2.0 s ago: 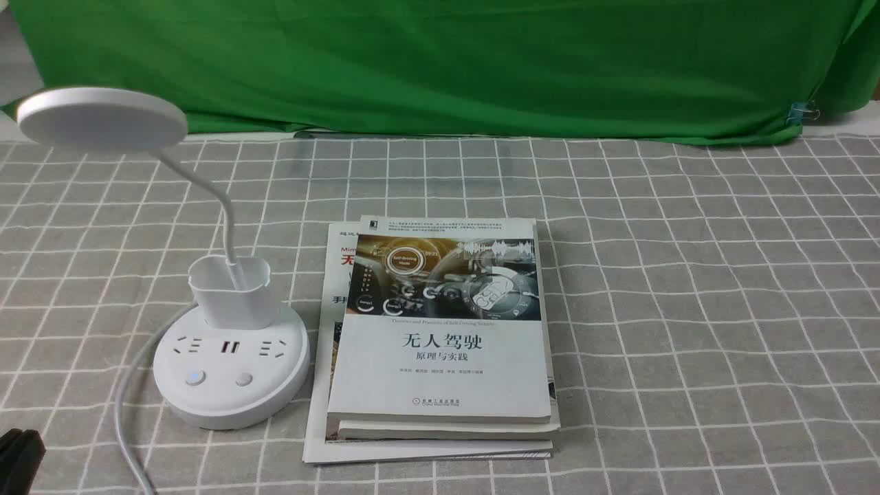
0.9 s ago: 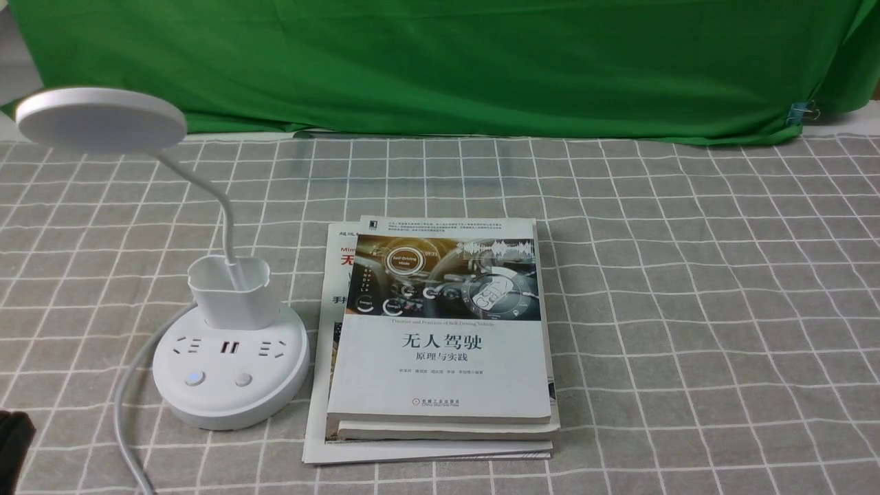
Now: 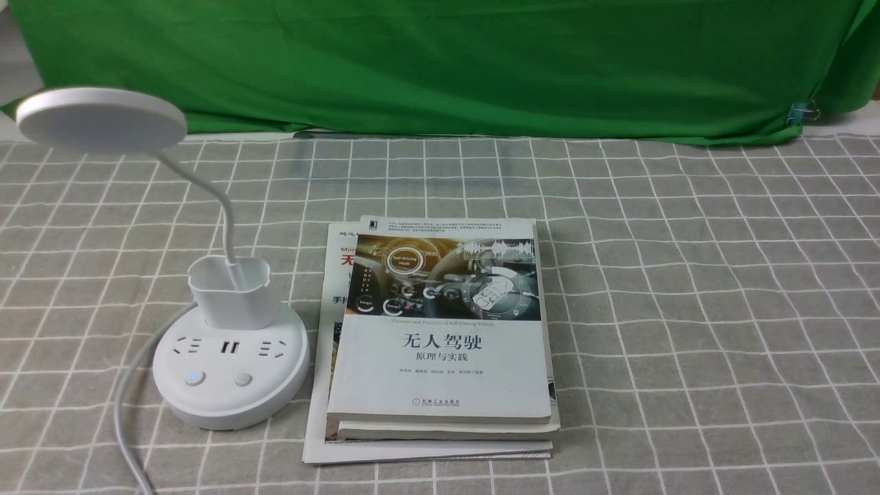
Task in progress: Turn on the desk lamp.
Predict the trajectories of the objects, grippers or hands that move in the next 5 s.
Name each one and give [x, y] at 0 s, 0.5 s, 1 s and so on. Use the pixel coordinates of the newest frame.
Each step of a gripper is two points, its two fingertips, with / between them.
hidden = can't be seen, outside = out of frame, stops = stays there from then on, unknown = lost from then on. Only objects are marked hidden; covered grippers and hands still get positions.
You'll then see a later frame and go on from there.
robot's left gripper: outside [31, 306]/[34, 306] [168, 385]/[171, 385] [215, 375]/[217, 375] [225, 362]/[227, 362] [222, 361]/[224, 361] [223, 357]/[225, 358] [237, 352]/[239, 353] [247, 363]/[249, 363] stops

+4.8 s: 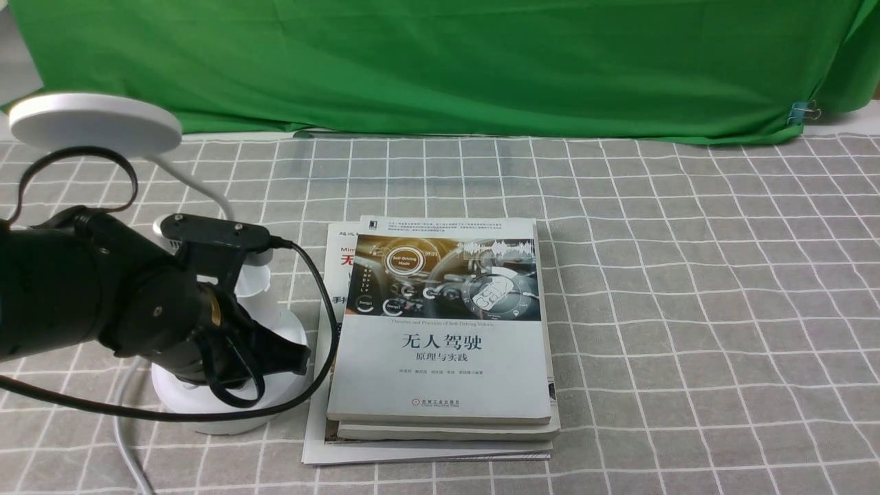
robot's left gripper: [248, 369]/[250, 370] [242, 366]/[244, 367] [239, 378]/[241, 378] [233, 373]/[235, 373] [250, 378]/[252, 379] [235, 360]/[237, 360] [189, 458]/[191, 458] [63, 382]/[66, 383] [63, 380]/[66, 381] [11, 373]/[14, 374] [30, 443]/[33, 444]

